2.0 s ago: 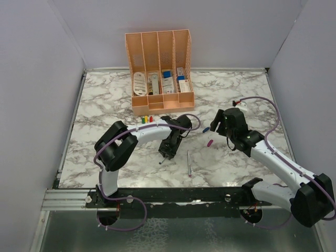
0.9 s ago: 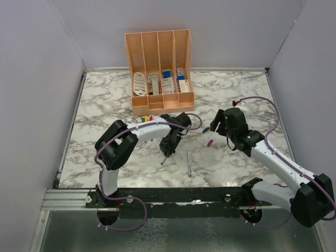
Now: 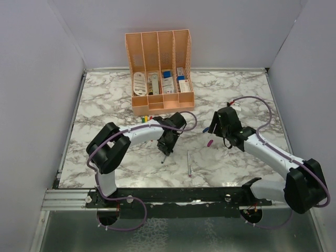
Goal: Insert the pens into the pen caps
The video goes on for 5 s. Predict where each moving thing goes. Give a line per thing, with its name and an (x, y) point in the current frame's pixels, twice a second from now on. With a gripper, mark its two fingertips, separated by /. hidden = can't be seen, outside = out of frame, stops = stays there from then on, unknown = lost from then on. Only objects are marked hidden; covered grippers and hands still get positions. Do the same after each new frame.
white pen with blue tip: (168, 152) (165, 137) (165, 123) (165, 122) (165, 122) (165, 122) (167, 123) stops
robot's left gripper: (166, 153)/(168, 154) (165, 138)/(166, 139) (165, 124)/(167, 124) (166, 122)/(167, 123) (165, 123)/(167, 123) (165, 123)/(167, 124) (167, 125)/(169, 125) stops
robot's right gripper: (211, 127)/(222, 130) (205, 123)/(214, 126) (204, 125)/(213, 128) (203, 129)/(211, 133) (202, 128)/(209, 131) (205, 128)/(207, 129) stops

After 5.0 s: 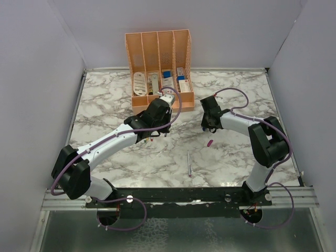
white pen with blue tip: (168, 124) (171, 121) (185, 122) (201, 117) (205, 120) stops
blue pen cap: (204, 128) (205, 129) hidden (211, 95) (209, 97) (209, 99) (208, 100) stops
robot's left gripper: (168, 125)/(169, 125) (172, 123)/(173, 124) (186, 124)/(187, 124) (201, 120)/(202, 121) (205, 122)/(206, 123) stops
robot's right gripper: (204, 127)/(205, 127) (206, 126)/(207, 126) (211, 96)/(212, 96) (213, 90)/(214, 90) (211, 92)/(212, 92) (210, 93)/(211, 93) (210, 94)/(211, 94) (209, 96)/(210, 96) stops

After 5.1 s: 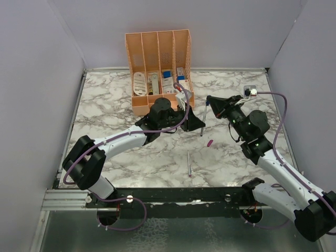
white pen with blue tip: (204, 120) (204, 120) (204, 120) (203, 120) (200, 119) (197, 118) (195, 117) (193, 117) (183, 114) (170, 123) (159, 131)
blue pen cap: (207, 102) (206, 101) (207, 102) (205, 105) (202, 106) (199, 106) (197, 105) (194, 104) (181, 101) hidden hidden
robot's left gripper: (204, 123)/(205, 124) (204, 124)/(205, 124) (204, 123)/(205, 124) (204, 122)/(205, 123) (201, 120)/(202, 121) (196, 117)/(197, 118) (194, 116)/(195, 116) (192, 116)/(193, 116) (184, 116)/(185, 116) (170, 123)/(171, 123) (158, 131)/(159, 131)
robot's right gripper: (209, 97)/(210, 97) (207, 96)/(208, 96) (208, 96)/(209, 96) (206, 100)/(207, 100) (202, 104)/(203, 103) (200, 103)/(201, 103) (197, 102)/(198, 102) (194, 103)/(195, 103) (189, 107)/(192, 106) (195, 97)/(198, 97) (200, 112)/(204, 111)

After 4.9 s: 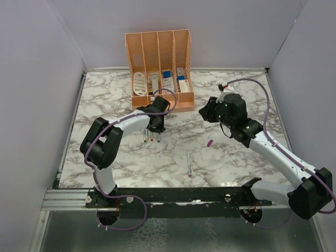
white pen with magenta tip: (189, 163) (189, 163) (189, 163) (189, 163) (189, 163) (189, 163) (188, 163) (182, 160) (177, 156) stops
robot's left gripper: (159, 131)/(160, 131) (155, 131)/(160, 131) (159, 122)/(165, 122) (180, 146)/(186, 148) (184, 158)/(194, 161) (183, 163)/(193, 167) (182, 164)/(190, 168) (177, 162)/(183, 165) (171, 154)/(174, 156) stops
robot's right gripper: (200, 111)/(203, 110) (200, 115)/(204, 115) (199, 117)/(210, 118) (209, 122)/(222, 125) (214, 124)/(227, 127) (214, 123)/(228, 126) (215, 122)/(228, 126) (214, 121)/(228, 125) (213, 121)/(226, 125) stops

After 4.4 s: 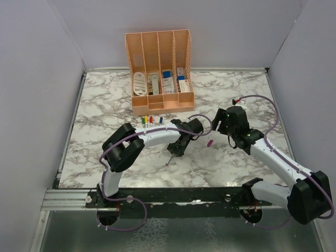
white pen with magenta tip: (174, 155) (174, 156) (175, 156) (175, 156) (175, 156) (175, 156) (175, 156) (175, 156) (175, 156) (175, 156) (173, 147)
robot's left gripper: (171, 154)/(174, 156) (173, 156)/(174, 157) (173, 156)/(174, 157) (173, 156)/(174, 157) (173, 155)/(174, 156) (174, 154)/(175, 155) (173, 155)/(175, 155) (173, 155)/(174, 156) (173, 155)/(174, 156) (173, 155)/(174, 156) (172, 147)/(173, 148)
robot's right gripper: (213, 122)/(225, 126) (212, 122)/(225, 125) (214, 124)/(225, 127) (213, 134)/(222, 137) (211, 137)/(219, 140) (210, 141)/(217, 143) (209, 141)/(214, 142) (208, 141)/(212, 142) (207, 142)/(209, 143) (207, 142)/(209, 142) (214, 128)/(216, 128)

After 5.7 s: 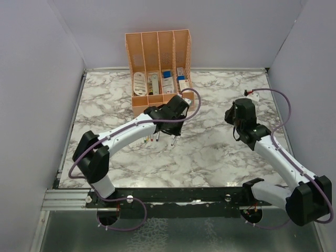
white pen with magenta tip: (177, 134) (186, 132) (194, 131) (200, 130) (201, 130) (202, 129) (203, 129) (203, 127) (203, 126) (203, 124) (203, 122)
robot's left gripper: (178, 132)/(179, 132) (190, 132)/(191, 133) (198, 129)/(198, 130) (201, 131)/(202, 131) (204, 130)/(204, 130) (204, 129)/(205, 130) (204, 129)/(205, 130) (204, 129)/(205, 130) (204, 124)/(204, 125) (204, 120)/(205, 121) (203, 118)/(204, 119)
robot's right gripper: (227, 112)/(229, 112) (217, 103)/(218, 103) (209, 107)/(210, 106) (206, 107)/(207, 106) (205, 108)/(206, 107) (205, 108)/(206, 107) (205, 109)/(207, 108) (205, 111)/(206, 110) (203, 113)/(204, 112) (204, 111)/(205, 110) (203, 110)/(204, 109)

